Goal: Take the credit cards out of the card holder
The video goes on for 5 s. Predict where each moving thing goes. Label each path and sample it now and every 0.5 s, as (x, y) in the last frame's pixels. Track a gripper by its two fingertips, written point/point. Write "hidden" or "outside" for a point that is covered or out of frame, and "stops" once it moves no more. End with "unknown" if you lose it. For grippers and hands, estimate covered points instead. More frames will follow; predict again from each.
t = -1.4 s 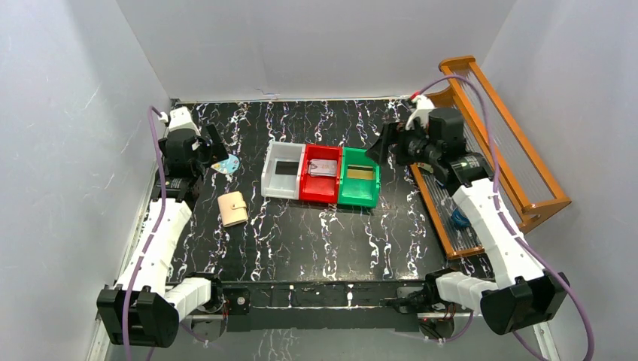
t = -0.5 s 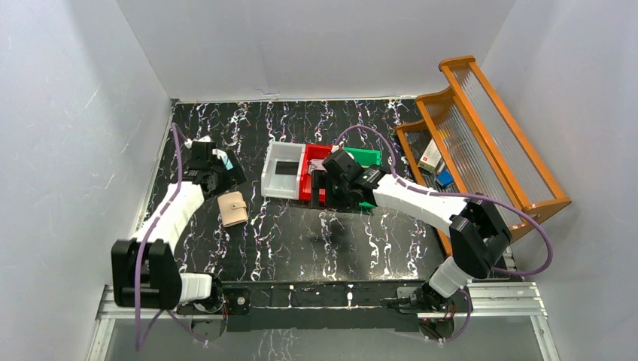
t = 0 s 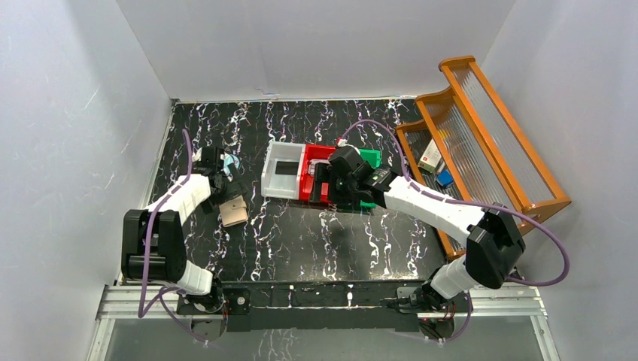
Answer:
tan card holder: (232, 209) (249, 220) (265, 230) (270, 233) (270, 233) (270, 233) (270, 233) (273, 233) (282, 238) (291, 243) (304, 249)
robot's left gripper: (216, 208)/(241, 195) (224, 217)/(241, 207) (257, 242)/(275, 235) (251, 231)/(279, 223) (239, 227)/(268, 218) (241, 232)/(270, 223) (241, 239)/(264, 227) (219, 237)/(233, 221) (211, 240)/(226, 223) (231, 234)/(249, 220) (262, 241)/(284, 231)
robot's right gripper: (310, 199)/(336, 202) (317, 205)/(342, 209) (327, 209)/(353, 215) (338, 209)/(363, 217) (323, 209)/(349, 214) (332, 199)/(358, 201) (301, 213)/(320, 213) (266, 227)/(279, 225) (263, 231)/(273, 227) (292, 241)/(298, 241) (310, 242)/(325, 242)

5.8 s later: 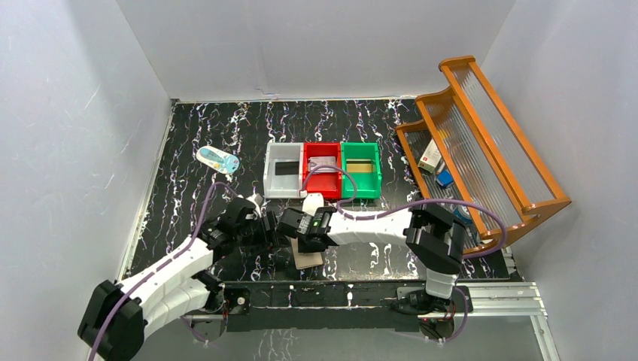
tan card holder: (307, 250) (307, 250) (307, 250) (307, 249) (307, 249) (307, 249) (307, 249) (307, 249) (303, 246) (288, 247) (289, 246)
robot's left gripper: (273, 250)/(289, 244) (280, 252)/(296, 247) (288, 249)/(299, 247) (290, 249)/(299, 247) (290, 248)/(301, 246) (290, 248)/(301, 247) (290, 248)/(301, 247) (289, 248)/(302, 246) (268, 241)/(295, 237) (246, 229)/(274, 222) (239, 235)/(268, 226)
robot's right gripper: (306, 247)/(313, 247) (308, 246)/(311, 246) (308, 244)/(310, 245) (323, 241)/(325, 242) (324, 237)/(337, 239) (322, 245)/(332, 245) (323, 245)/(329, 245) (324, 244)/(324, 244) (319, 238)/(320, 238) (294, 240)/(294, 240) (295, 226)/(295, 226)

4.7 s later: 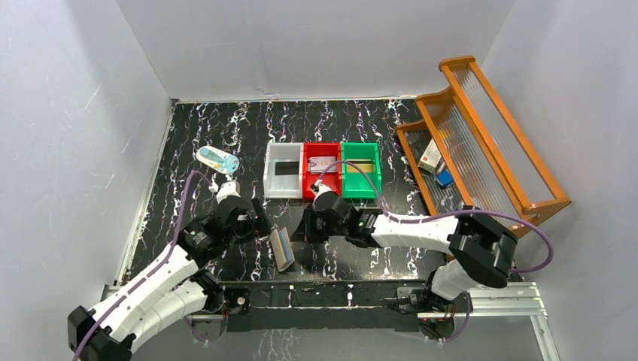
tan card holder: (282, 248) (293, 245) (301, 244) (307, 244) (309, 245) (308, 245) stops
robot's left gripper: (241, 232)/(270, 223) (240, 235)/(269, 226) (255, 232)/(281, 228) (283, 236)/(303, 235) (312, 233)/(322, 234) (316, 245)/(322, 245) (314, 244)/(321, 244) (307, 237)/(316, 237) (290, 233)/(304, 234) (285, 237)/(300, 237) (283, 238)/(299, 239)
robot's right gripper: (292, 238)/(292, 238) (296, 231)/(296, 231) (322, 234)/(323, 234) (343, 247)/(344, 247) (343, 247)/(345, 248) (334, 231)/(341, 234) (325, 227)/(328, 228) (328, 243)/(330, 244) stops

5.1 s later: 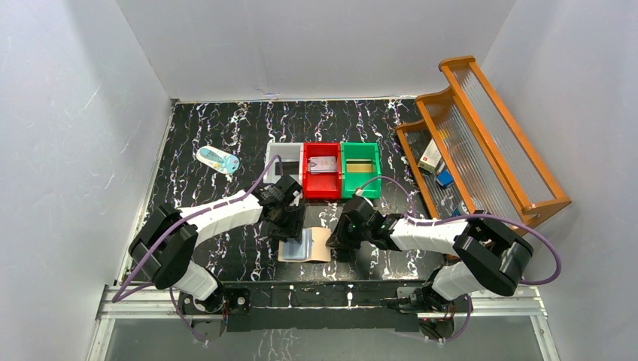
robot's left gripper: (287, 240)/(301, 241) (294, 235)/(306, 236) (301, 234)/(310, 234) (311, 235)/(319, 235) (305, 232)/(315, 233) (286, 226)/(307, 223) (284, 221)/(304, 214) (292, 230)/(310, 224) (292, 224)/(309, 218) (298, 235)/(312, 230) (301, 241)/(313, 236)
robot's right gripper: (327, 243)/(330, 244) (327, 243)/(330, 244) (327, 243)/(330, 244) (328, 242)/(332, 244) (328, 236)/(334, 239) (318, 236)/(326, 239) (315, 239)/(323, 242) (315, 239)/(324, 242) (317, 238)/(324, 241) stops

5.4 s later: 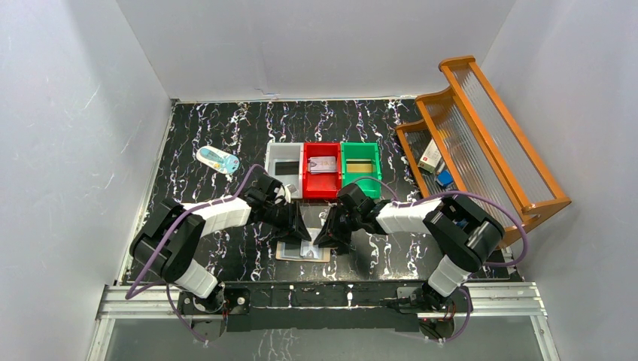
silver credit card: (313, 244) (312, 244) (312, 244) (312, 243) (308, 243) (305, 243) (305, 243) (302, 241) (292, 227) (282, 214) (274, 208)
robot's left gripper: (304, 242)/(310, 239) (305, 242)/(306, 242) (304, 242)/(306, 242) (305, 243)/(306, 242) (301, 243)/(302, 243) (297, 242)/(298, 242) (297, 242)/(298, 242) (304, 242)/(306, 241) (296, 234)/(297, 234) (277, 211)/(278, 211) (269, 209)/(270, 209)
robot's right gripper: (315, 243)/(319, 245) (315, 243)/(319, 245) (315, 243)/(319, 245) (315, 243)/(319, 245) (316, 242)/(319, 244) (315, 238)/(320, 241) (308, 234)/(314, 238) (309, 235)/(314, 239) (311, 235)/(316, 238) (308, 226)/(315, 228) (302, 238)/(308, 239)

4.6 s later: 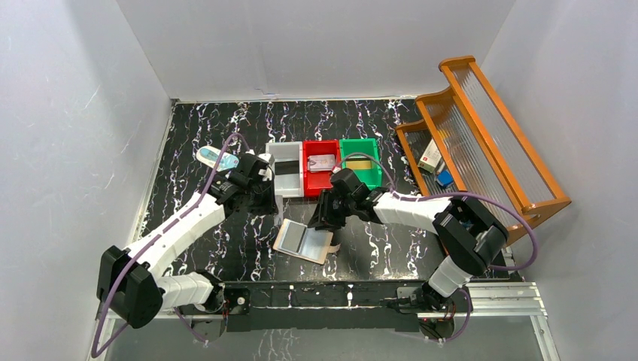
silver credit card: (279, 210) (272, 208) (279, 206) (290, 199) (305, 194) (311, 195) (312, 197) (311, 198) (319, 180) (329, 175) hidden
robot's left gripper: (276, 211)/(277, 211) (269, 209)/(270, 209) (276, 206)/(277, 206) (288, 200)/(289, 200) (300, 194)/(301, 194) (307, 197)/(307, 197) (308, 199)/(308, 199) (304, 200)/(310, 196) (263, 195)/(287, 189) (234, 193)/(263, 187) (229, 199)/(259, 199)
robot's right gripper: (308, 226)/(315, 228) (302, 238)/(308, 239) (301, 218)/(314, 220) (330, 196)/(349, 203) (324, 192)/(332, 196) (316, 194)/(318, 197) (315, 194)/(315, 194) (315, 195)/(315, 195) (325, 173)/(325, 173) (325, 177)/(325, 177) (318, 162)/(318, 162)

